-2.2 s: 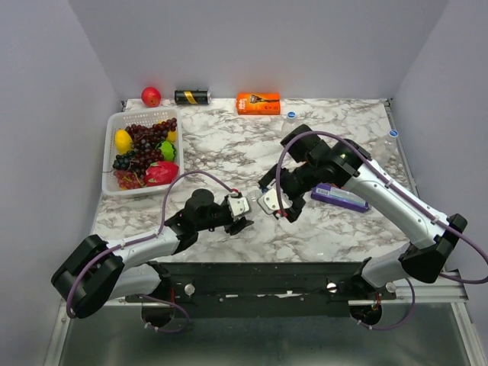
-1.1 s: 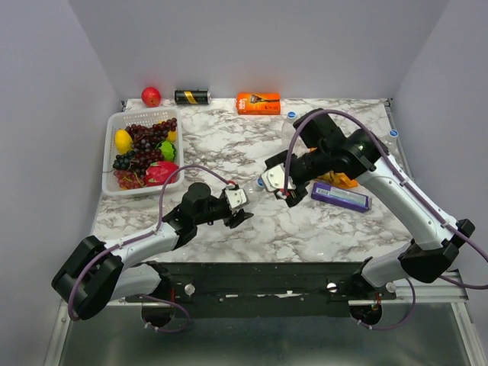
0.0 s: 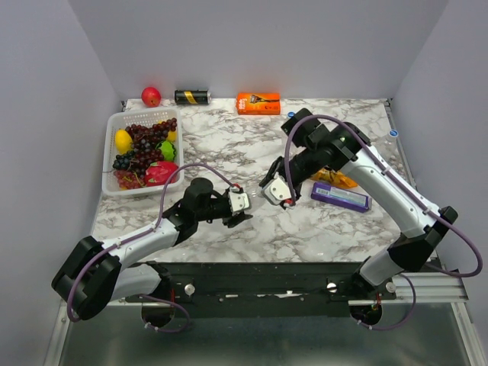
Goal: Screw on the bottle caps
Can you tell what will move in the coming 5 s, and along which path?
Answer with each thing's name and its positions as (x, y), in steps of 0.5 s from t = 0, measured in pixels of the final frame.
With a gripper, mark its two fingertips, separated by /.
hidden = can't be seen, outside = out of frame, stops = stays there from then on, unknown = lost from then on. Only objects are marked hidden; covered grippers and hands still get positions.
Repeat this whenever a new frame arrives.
clear plastic bottle with blue cap: (245, 200) (239, 191) (238, 185) (242, 188) (243, 198) (243, 198) (242, 196) (236, 178) (233, 162) (241, 179) (246, 198)
robot's left gripper: (250, 200)/(253, 216) (239, 189)/(247, 203) (216, 179)/(227, 189) (234, 188)/(242, 201) (241, 200)/(242, 216) (242, 200)/(242, 216) (242, 198)/(243, 214) (220, 170)/(230, 183) (205, 150)/(211, 161) (227, 183)/(230, 199) (236, 198)/(237, 215)
robot's right gripper: (267, 194)/(259, 186) (258, 184)/(254, 176) (249, 170)/(253, 167) (274, 159)/(277, 143) (279, 199)/(268, 178) (274, 202)/(262, 188) (269, 200)/(262, 193) (251, 158)/(252, 152) (255, 155)/(259, 156) (278, 163)/(277, 147) (279, 201)/(271, 183)

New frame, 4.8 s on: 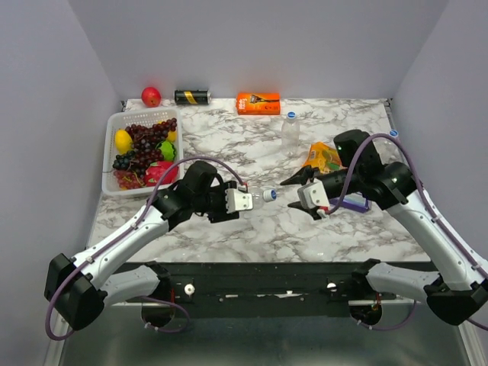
clear plastic bottle with blue cap: (246, 198) (248, 198) (239, 181) (240, 167) (236, 164) (239, 161) (240, 157) (243, 156) stops
robot's left gripper: (233, 198)/(235, 214) (238, 198)/(239, 214) (228, 182)/(235, 197) (217, 156)/(225, 169) (227, 174)/(238, 186) (237, 175)/(247, 187) (219, 172)/(238, 189) (185, 179)/(207, 193) (179, 180)/(201, 191) stops
robot's right gripper: (288, 204)/(281, 184) (276, 199)/(269, 188) (260, 173)/(258, 168) (250, 152)/(250, 152) (258, 137)/(261, 125) (244, 145)/(246, 132) (241, 137)/(243, 131) (242, 143)/(245, 136) (240, 144)/(243, 138) (240, 148)/(245, 138) (238, 151)/(246, 135)

